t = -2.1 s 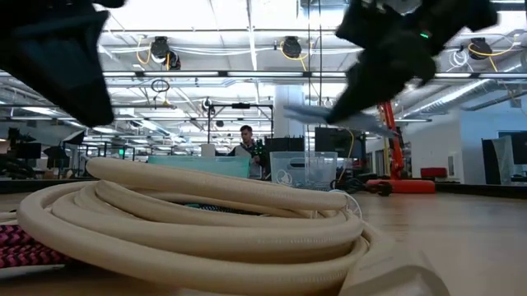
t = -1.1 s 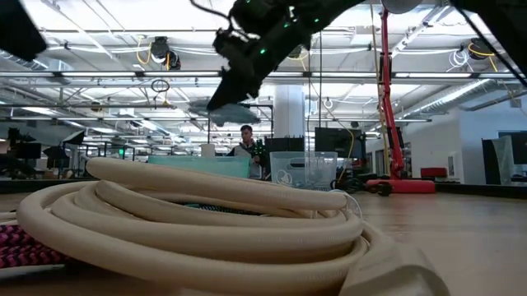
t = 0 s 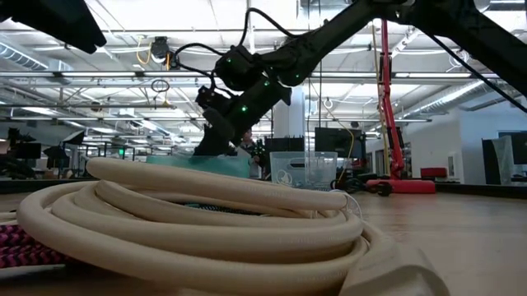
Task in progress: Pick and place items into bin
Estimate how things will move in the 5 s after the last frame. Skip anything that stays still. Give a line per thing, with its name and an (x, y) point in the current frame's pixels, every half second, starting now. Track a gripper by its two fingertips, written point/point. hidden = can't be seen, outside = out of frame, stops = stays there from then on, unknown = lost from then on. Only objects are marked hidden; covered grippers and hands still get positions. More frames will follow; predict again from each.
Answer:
gray-blue coiled cable: (204, 170) (196, 173) stops
robot's left gripper: (92, 52)/(101, 48) (93, 52)/(102, 47) (86, 69)/(96, 66) (89, 63)/(98, 60) (108, 68)/(115, 60) (136, 61)/(141, 49) (137, 80)/(141, 69) (182, 64)/(185, 46) (194, 144)/(197, 132) (180, 153)/(183, 137) (168, 152)/(168, 135)
robot's right gripper: (193, 153)/(194, 153) (188, 151)/(189, 152) (187, 126)/(192, 128) outside outside outside outside outside/(313, 0) outside/(321, 5) stops

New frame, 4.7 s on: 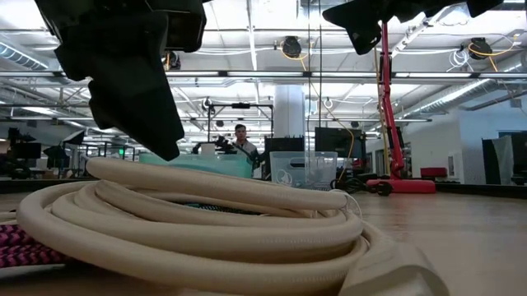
thick beige coiled cable: (222, 230) (224, 231) (234, 235) (234, 235) (234, 235) (234, 235) (234, 235) (251, 233) (269, 224) (276, 196) (283, 167)
robot's left gripper: (176, 154)/(178, 137) (182, 146)/(181, 123) (207, 168)/(207, 155) (199, 102)/(190, 91) (232, 164)/(215, 169) (257, 179)/(243, 186) (267, 178)/(254, 184) (274, 177)/(263, 183) (274, 229)/(264, 243) (247, 192)/(247, 193) (245, 84)/(245, 84)

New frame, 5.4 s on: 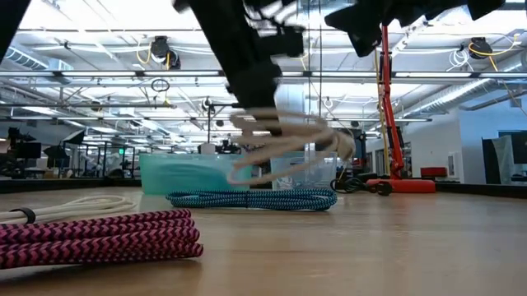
thick beige coiled cable: (288, 144) (297, 168) (306, 192) stops
blue and black braided cable: (251, 200) (251, 200) (251, 200) (251, 200) (251, 200) (249, 200) (247, 170) (240, 65) (239, 1) (242, 0) (247, 0)
robot's left gripper: (278, 132)/(278, 132) (290, 149)/(290, 149) (286, 136)/(290, 139) (260, 119)/(258, 122) (235, 169)/(230, 174) (232, 189)/(226, 194) (229, 203)/(228, 203) (245, 58)/(246, 58) outside outside outside
robot's right gripper: outside/(321, 7) outside/(321, 15) outside/(321, 16) outside/(322, 18) outside/(322, 18) outside/(322, 19) outside/(323, 20) outside/(315, 7) outside outside outside

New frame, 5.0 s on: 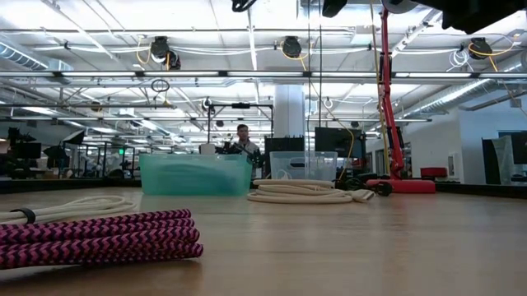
blue and black braided cable: (247, 0) (258, 30) (273, 70) (290, 104) (300, 121) (302, 153) (303, 162) (303, 168) stops
robot's right gripper: outside outside (274, 25)/(274, 26) (293, 86)/(294, 87) (294, 107)/(295, 108) (299, 135)/(300, 136) (311, 140)/(312, 140) (316, 143)/(316, 143) (310, 141)/(314, 142) (305, 140)/(314, 142) (302, 140)/(307, 141)

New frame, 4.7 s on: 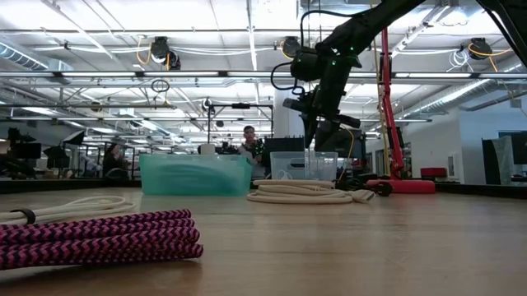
robot's left gripper: outside outside outside outside outside (46, 9)/outside outside outside (28, 1)/outside outside outside
robot's right gripper: (306, 141)/(314, 142) (292, 134)/(293, 135) (266, 66)/(266, 66) outside outside outside outside outside outside outside outside

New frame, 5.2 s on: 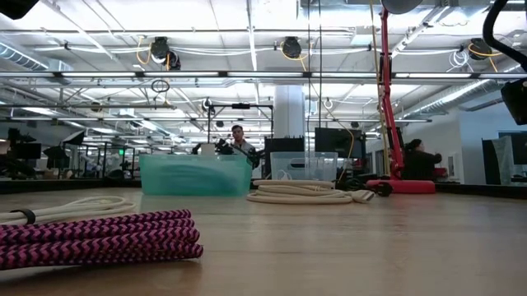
white coiled cable: hidden (416, 90) (338, 91) (260, 103) (223, 117) (211, 137) (214, 158) (221, 167) stops
robot's left gripper: outside (98, 5)/outside (96, 14)/outside outside outside outside outside outside outside outside outside
robot's right gripper: outside (513, 130)/(513, 130) (292, 43)/(292, 43) (239, 92)/(239, 93) (207, 92)/(207, 92) (190, 111)/(190, 111) (201, 141)/(202, 141) (201, 158)/(202, 158) (197, 133)/(206, 137) (206, 43)/(213, 51) outside

